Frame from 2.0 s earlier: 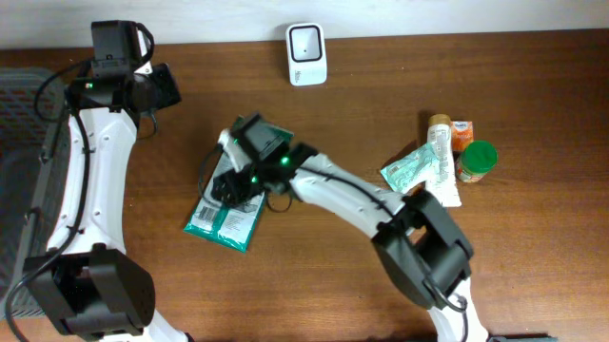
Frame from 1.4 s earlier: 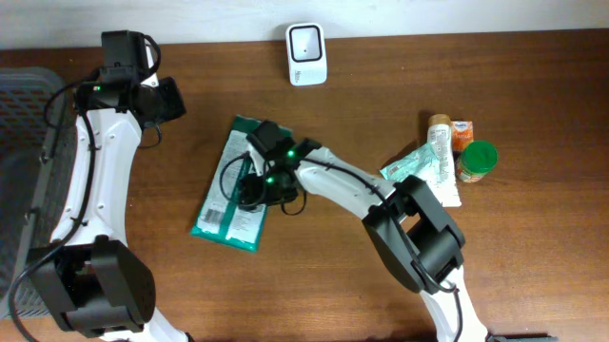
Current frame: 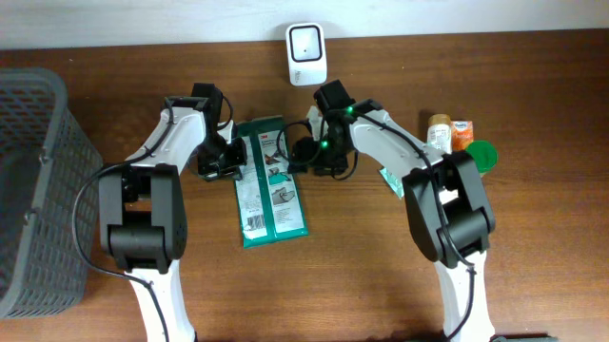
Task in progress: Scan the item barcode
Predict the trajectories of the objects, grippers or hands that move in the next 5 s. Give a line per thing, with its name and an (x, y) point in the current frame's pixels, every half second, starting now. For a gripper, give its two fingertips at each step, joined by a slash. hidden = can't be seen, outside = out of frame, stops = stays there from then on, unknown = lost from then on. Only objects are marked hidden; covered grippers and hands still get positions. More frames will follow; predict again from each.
green 3M gloves package: (269, 181) (269, 181) (270, 179) (269, 177) (274, 173) (317, 128) (367, 93) (365, 74) (336, 37) (324, 27) (303, 34)
robot's left gripper: (238, 171)/(238, 171) (239, 172)/(239, 172) (239, 172)/(239, 172) (237, 169)/(237, 169) (235, 168)/(235, 168) (195, 126)/(195, 126) (173, 129)/(188, 124) (136, 128)/(179, 115) stops
robot's right gripper: (289, 171)/(311, 173) (262, 172)/(278, 174) (263, 171)/(273, 173) (270, 169)/(274, 169) (265, 172)/(265, 172) (303, 120)/(303, 120) (370, 100)/(370, 99) (352, 91)/(352, 90) (320, 9)/(321, 9) (305, 29)/(305, 29) (294, 43)/(294, 43)

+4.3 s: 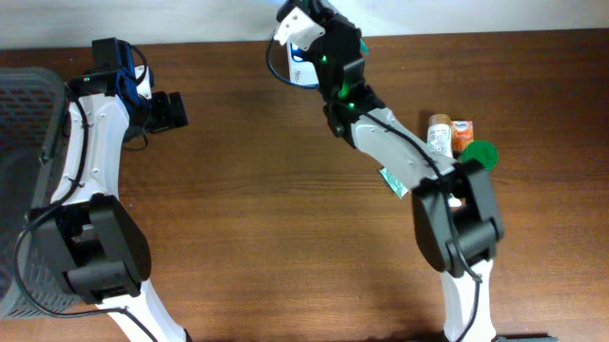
green 3M gloves package: (333, 24) (311, 31) (290, 38) (312, 23) (403, 92) (457, 155) (451, 168) (444, 172) stops
small mint-green wipes packet: (411, 169) hidden hidden (411, 169) (411, 169) (410, 170) (400, 171) (394, 172) stops
robot's right gripper: (311, 5)/(311, 5) (302, 40)/(302, 40) (293, 43)/(293, 43) (304, 23)/(305, 23) (411, 119)/(412, 118) (461, 162)/(462, 162) (457, 162)/(479, 161) (475, 132)/(537, 133) (487, 159)/(560, 160) (476, 158)/(552, 151) (436, 192)/(495, 184)

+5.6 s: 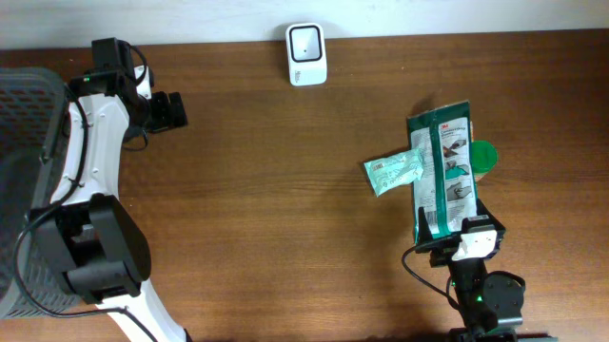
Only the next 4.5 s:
robot's left gripper: (135, 127)/(179, 114) (135, 127)/(179, 114) (135, 127)/(179, 114) (104, 109)/(160, 98) (144, 188)/(200, 190) (145, 216)/(199, 215) stops

